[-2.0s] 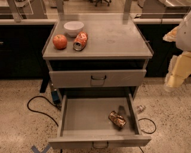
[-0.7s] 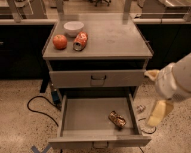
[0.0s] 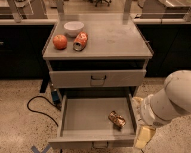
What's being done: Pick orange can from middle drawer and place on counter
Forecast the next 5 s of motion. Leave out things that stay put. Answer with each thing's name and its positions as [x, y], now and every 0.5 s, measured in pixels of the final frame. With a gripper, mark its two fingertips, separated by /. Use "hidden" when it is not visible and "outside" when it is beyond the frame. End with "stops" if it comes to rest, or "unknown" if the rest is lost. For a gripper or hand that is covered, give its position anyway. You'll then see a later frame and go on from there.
robot gripper: [138, 147]/[133, 99] [130, 146]/[127, 101] [121, 137]/[121, 102] [123, 135]/[123, 101] [123, 131]/[124, 100] [123, 125]/[125, 98] [124, 120]/[126, 96] [123, 123]/[127, 100] [120, 126]/[126, 103] [116, 128]/[123, 107] [114, 130]/[121, 109]

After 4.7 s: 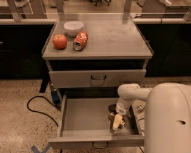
orange-bronze can: [117, 120] [117, 120] [117, 120] [117, 121] [116, 123] [115, 122] [116, 119] [117, 114] [117, 100] [118, 99] [117, 86]
robot gripper: [115, 129]/[121, 108] [114, 131]/[121, 110] [114, 131]/[121, 112] [115, 129]/[120, 114] [115, 127]/[119, 117] [116, 126]/[119, 117] [117, 123]/[119, 114] [118, 119]/[120, 110] [119, 107]/[121, 96] [119, 106]/[121, 94] [118, 93]/[120, 82]

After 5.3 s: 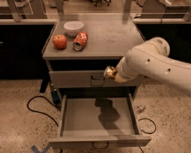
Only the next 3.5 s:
orange-bronze can: [116, 74] [117, 59] [118, 49] [120, 41] [121, 34] [121, 34] [121, 35] [121, 37]
robot gripper: [117, 80]/[118, 69] [117, 66]/[118, 55] [118, 56]/[120, 45] [120, 48]/[122, 37] [121, 40]/[124, 30] [121, 40]/[123, 30] [121, 42]/[123, 29] [120, 44]/[124, 28]

